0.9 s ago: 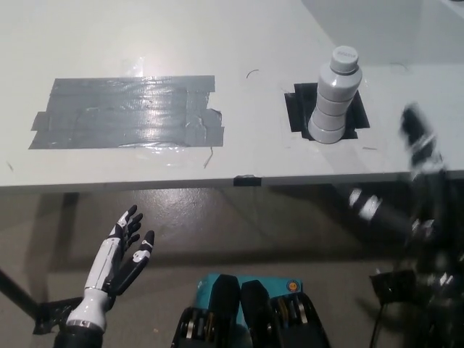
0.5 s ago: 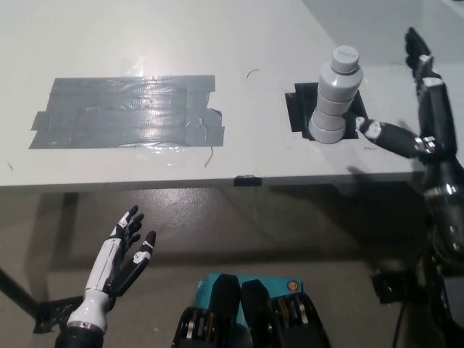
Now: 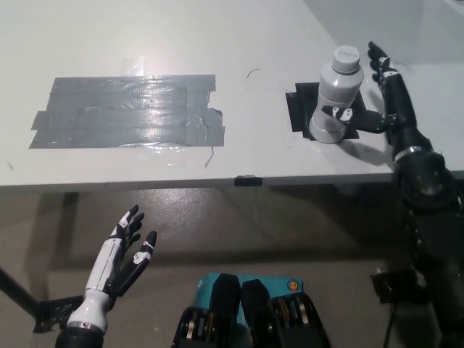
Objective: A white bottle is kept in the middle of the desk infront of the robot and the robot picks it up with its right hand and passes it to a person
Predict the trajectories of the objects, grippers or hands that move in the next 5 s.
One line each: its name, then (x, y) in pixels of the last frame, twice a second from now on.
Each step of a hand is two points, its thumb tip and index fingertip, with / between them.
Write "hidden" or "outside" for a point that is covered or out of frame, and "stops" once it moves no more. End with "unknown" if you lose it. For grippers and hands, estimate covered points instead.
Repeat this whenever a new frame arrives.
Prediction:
white plastic bottle: (335, 97) (334, 95) (332, 72) (316, 39) (275, 59) (252, 84) (232, 59) hidden hidden hidden hidden
left robot hand: (153, 232)/(136, 206) (154, 233)/(137, 205) (154, 231)/(137, 203) (154, 232)/(137, 205) (153, 239)/(137, 211) (155, 246)/(139, 217) (156, 253)/(141, 223) (155, 260)/(142, 229) (155, 263)/(142, 233) (153, 289)/(139, 260) (157, 290)/(143, 260)
right robot hand: (323, 109)/(371, 43) (311, 115)/(341, 72) (309, 78)/(321, 59) (292, 40)/(305, 27) (255, 68)/(273, 43) (235, 98)/(252, 66) (223, 110)/(245, 67) (225, 126)/(249, 65) (257, 166)/(285, 87) (320, 279)/(362, 209) (326, 289)/(365, 236)
human hand: outside outside outside outside (262, 9)/(227, 36) (252, 37)/(226, 53) outside outside outside outside outside

